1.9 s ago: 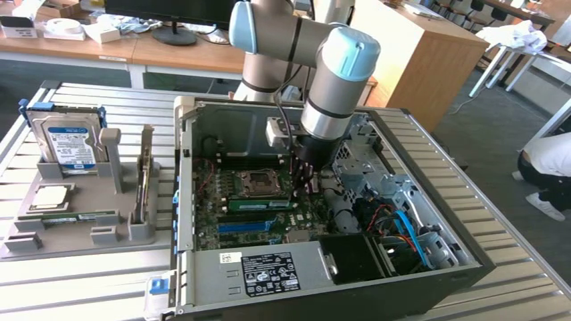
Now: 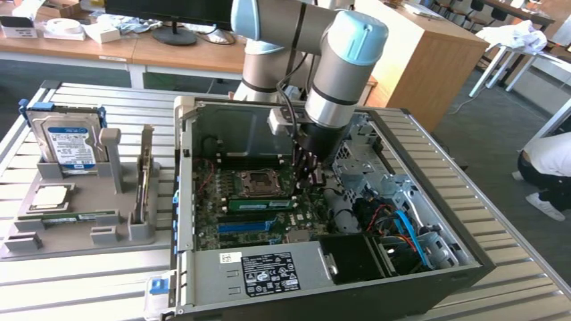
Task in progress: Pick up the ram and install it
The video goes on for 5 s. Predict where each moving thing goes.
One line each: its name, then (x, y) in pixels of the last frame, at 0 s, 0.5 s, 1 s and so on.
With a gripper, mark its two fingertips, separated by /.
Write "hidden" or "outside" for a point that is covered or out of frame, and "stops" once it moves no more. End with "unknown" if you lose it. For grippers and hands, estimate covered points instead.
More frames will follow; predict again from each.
black robot gripper: (295, 193)/(299, 192) (292, 193)/(296, 192) (286, 193)/(290, 192) (275, 193)/(279, 192) (259, 193)/(263, 192) (255, 193)/(259, 192) stops

